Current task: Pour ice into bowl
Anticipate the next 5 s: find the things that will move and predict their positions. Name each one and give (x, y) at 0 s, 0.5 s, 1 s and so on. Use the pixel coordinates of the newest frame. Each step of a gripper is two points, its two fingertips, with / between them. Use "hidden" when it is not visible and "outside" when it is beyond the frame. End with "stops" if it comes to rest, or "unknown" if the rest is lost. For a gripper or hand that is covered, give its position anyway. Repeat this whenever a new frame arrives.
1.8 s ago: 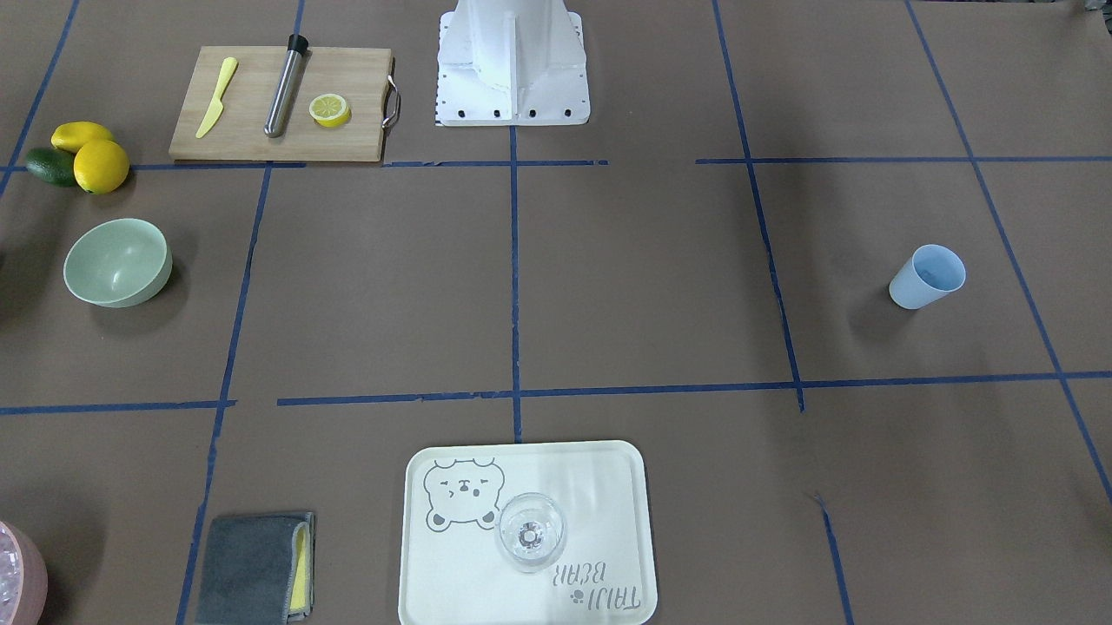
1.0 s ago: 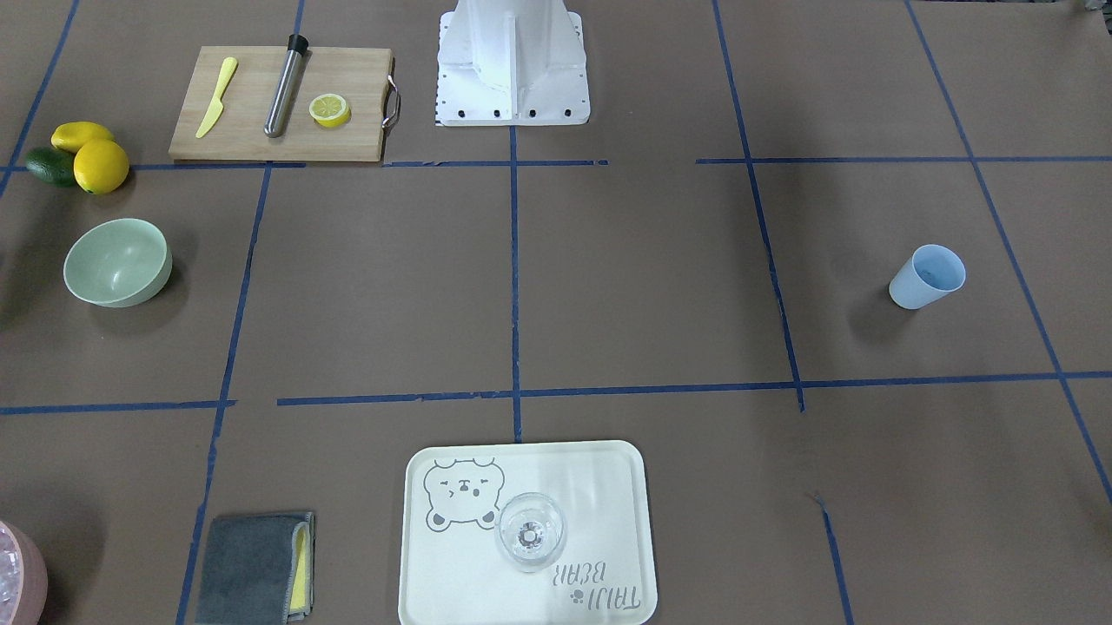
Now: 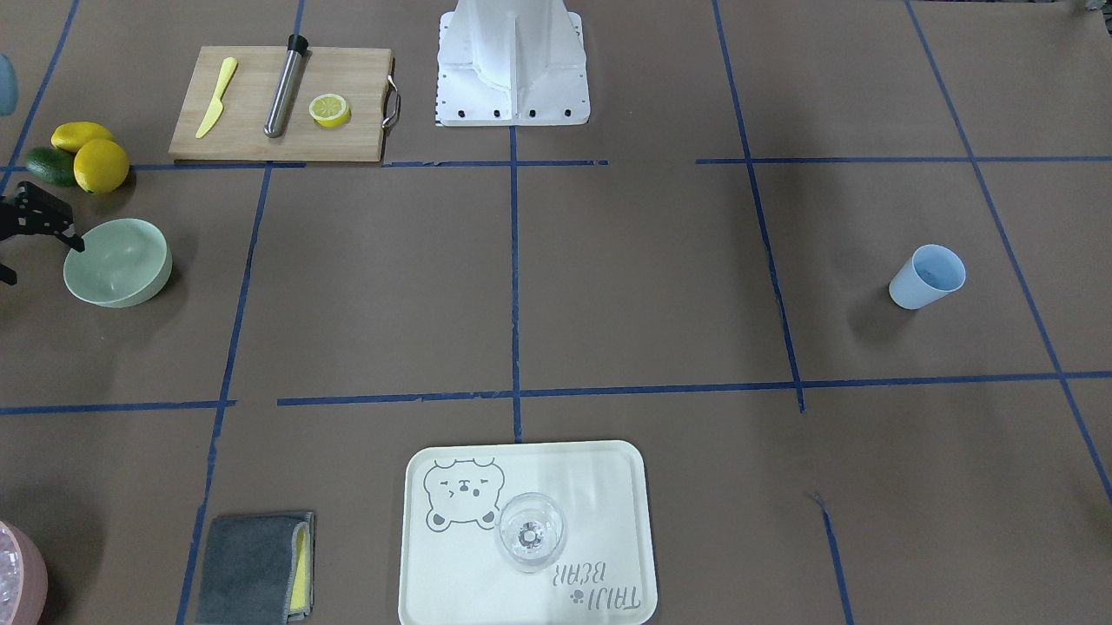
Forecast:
pale green bowl: (118, 262) (146, 255) (174, 248) (201, 241) (391, 244) (571, 247) (625, 260) (646, 267) stops
robot's right gripper: (76, 250)/(13, 280) (103, 271)/(46, 296) (99, 282)/(88, 287) (163, 269)/(161, 271) (369, 257)/(367, 258) (528, 271)/(525, 272) (586, 280)/(583, 281) (627, 285)/(604, 290) (609, 303)/(548, 314) (408, 311)/(336, 332) (111, 307)/(23, 341)

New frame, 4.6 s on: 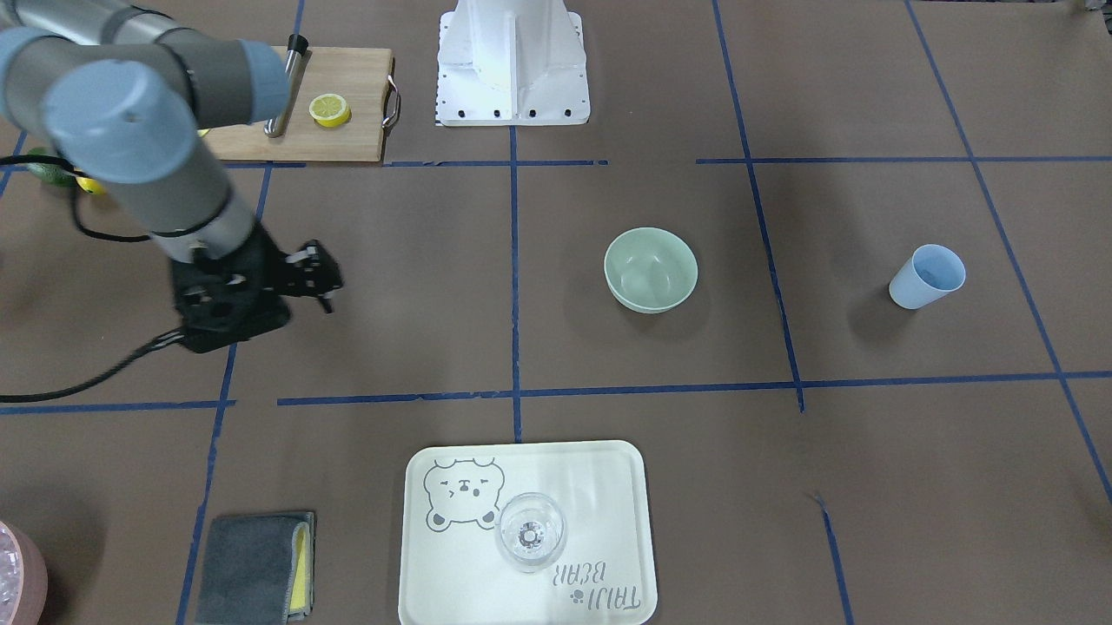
robot's left gripper: outside outside (1075, 240)/(1007, 213) (1042, 209)/(981, 189) (975, 223)/(920, 211) (969, 244)/(914, 237) (963, 270)/(908, 265) (953, 289)/(899, 284) (942, 303)/(890, 298) stops
robot's right gripper: (317, 311)/(240, 337) (48, 299)/outside outside outside outside outside outside stops

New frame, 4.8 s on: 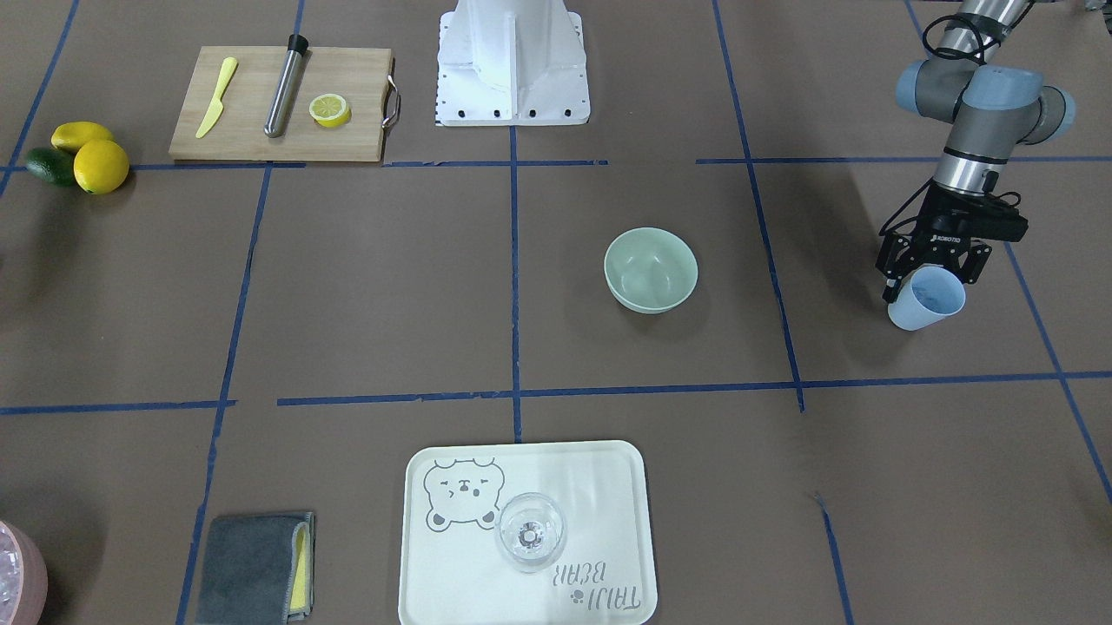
light blue cup: (926, 299) (926, 299) (922, 300) (901, 308) (876, 318) (851, 328) (817, 332) (762, 310) (725, 290) (704, 280) (701, 278)
robot's left gripper: (936, 307)/(888, 302) (937, 308)/(889, 302) (934, 310)/(888, 304) (933, 315)/(891, 310) (936, 317)/(886, 303) (886, 343)/(834, 324) (852, 361)/(798, 344) (791, 323)/(750, 320) (731, 290)/(709, 297) (719, 283)/(713, 293) (707, 281)/(717, 291)

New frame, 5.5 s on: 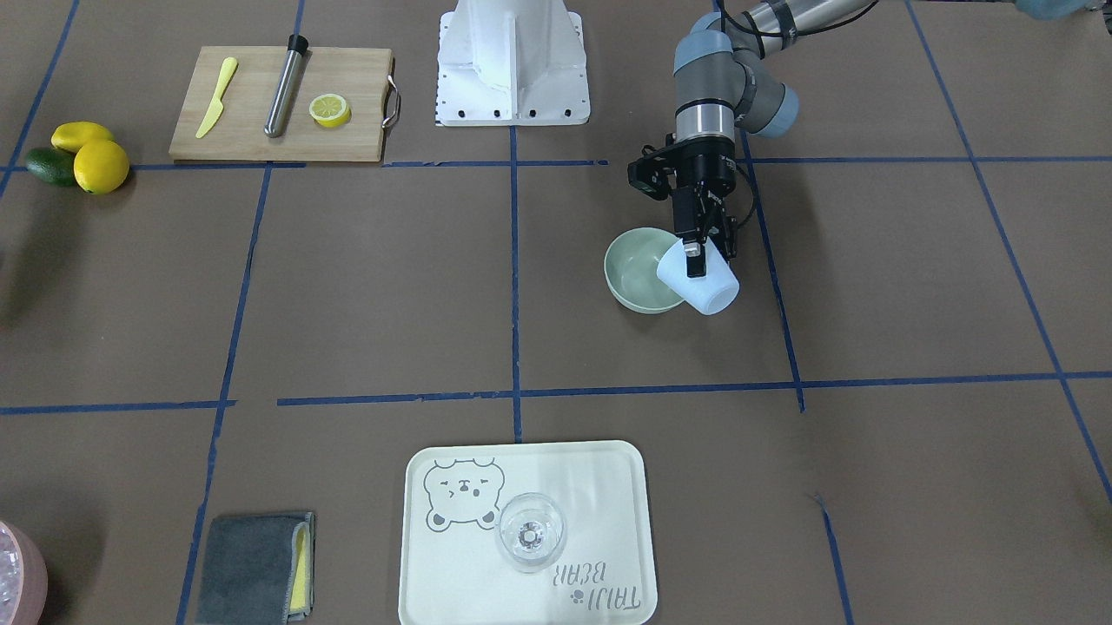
light blue cup: (698, 276) (702, 274) (705, 268) (709, 254) (710, 244) (703, 241) (687, 246) (779, 266) (873, 286) (922, 292) (931, 287)
robot's left gripper: (699, 278)/(720, 288) (701, 276)/(726, 286) (703, 274)/(727, 285) (708, 261)/(726, 277) (733, 242)/(722, 264) (729, 246)/(683, 251) (708, 265)/(659, 251) (773, 309)/(725, 296) (893, 323)/(846, 316) (948, 295)/(906, 290) (959, 294)/(918, 289)

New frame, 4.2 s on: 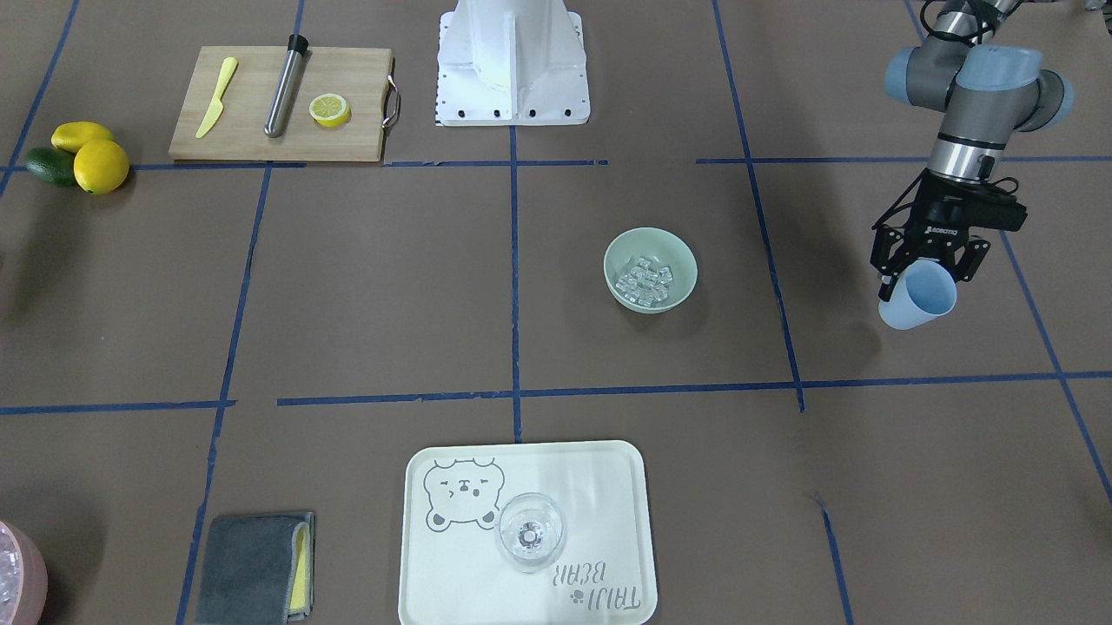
light blue cup: (917, 295) (926, 290) (935, 285) stops
robot's left gripper: (930, 306)/(886, 301) (955, 293)/(914, 288) (960, 294)/(919, 290) (968, 290)/(912, 284) (1015, 294)/(950, 284) outside/(1084, 290) outside outside outside stops
robot's right gripper: outside outside outside outside outside outside outside outside outside (235, 196)/(162, 234) (473, 211)/(402, 234)

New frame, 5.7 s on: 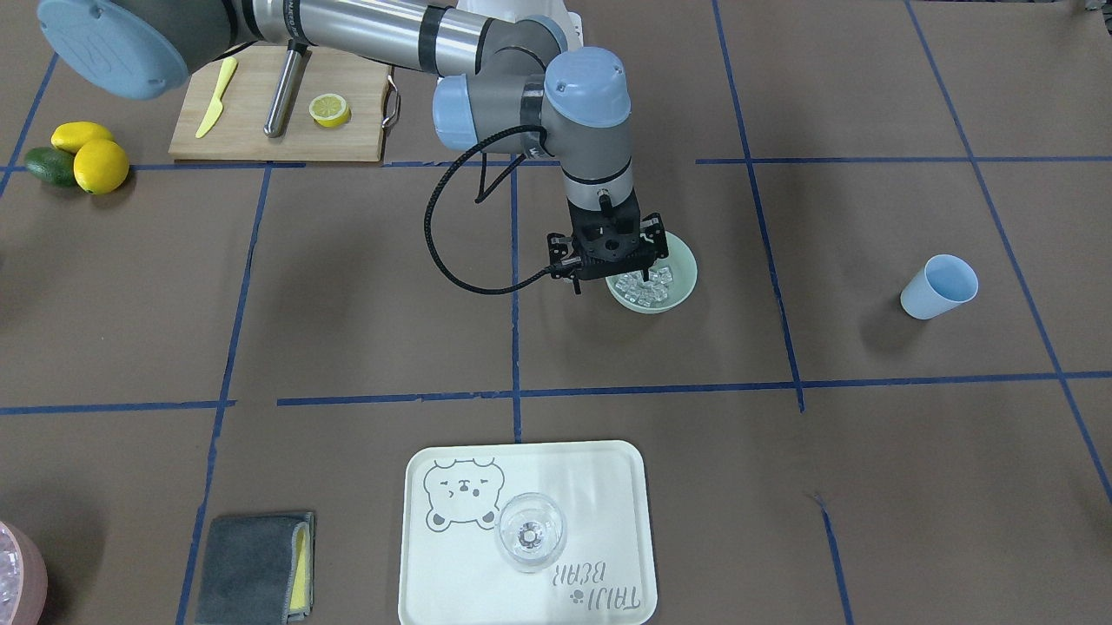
pale green bowl: (652, 271) (653, 271) (655, 271) (654, 267) (529, 267) (355, 268) (208, 270) (139, 271) (96, 275) (103, 280) (110, 286)
clear ice cubes: (645, 281) (646, 281) (648, 281) (648, 277) (529, 277) (363, 278) (222, 280) (155, 283) (114, 286) (121, 291) (129, 295)
robot's right gripper: (642, 282)/(579, 294) (637, 281)/(582, 291) (615, 285)/(605, 287) (614, 283)/(611, 283) (507, 294)/(504, 295) (318, 308)/(316, 309) (134, 294)/(132, 295) (54, 279)/(51, 281) (53, 300)/(50, 301) (80, 303)/(62, 310) (57, 311)/(18, 325)

